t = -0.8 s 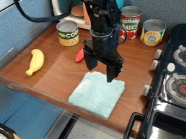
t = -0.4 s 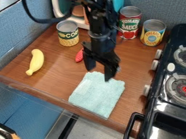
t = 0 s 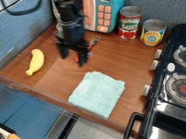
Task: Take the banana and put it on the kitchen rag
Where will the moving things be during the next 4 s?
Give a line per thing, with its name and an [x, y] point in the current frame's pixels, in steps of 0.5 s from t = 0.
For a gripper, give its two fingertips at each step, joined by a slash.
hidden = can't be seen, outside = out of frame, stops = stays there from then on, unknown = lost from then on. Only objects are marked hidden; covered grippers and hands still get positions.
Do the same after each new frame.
yellow toy banana: [36, 62] [36, 62] [36, 62] [35, 62] [41, 61] [57, 61] [86, 69] [92, 81] [97, 92]
black robot gripper: [64, 58]/[81, 66] [37, 59]/[55, 65] [22, 61]/[40, 65] [25, 65]/[40, 68] [33, 65]/[47, 68] [50, 65]/[62, 70] [77, 72]/[90, 80] [82, 78]/[97, 88] [86, 84]/[104, 96]

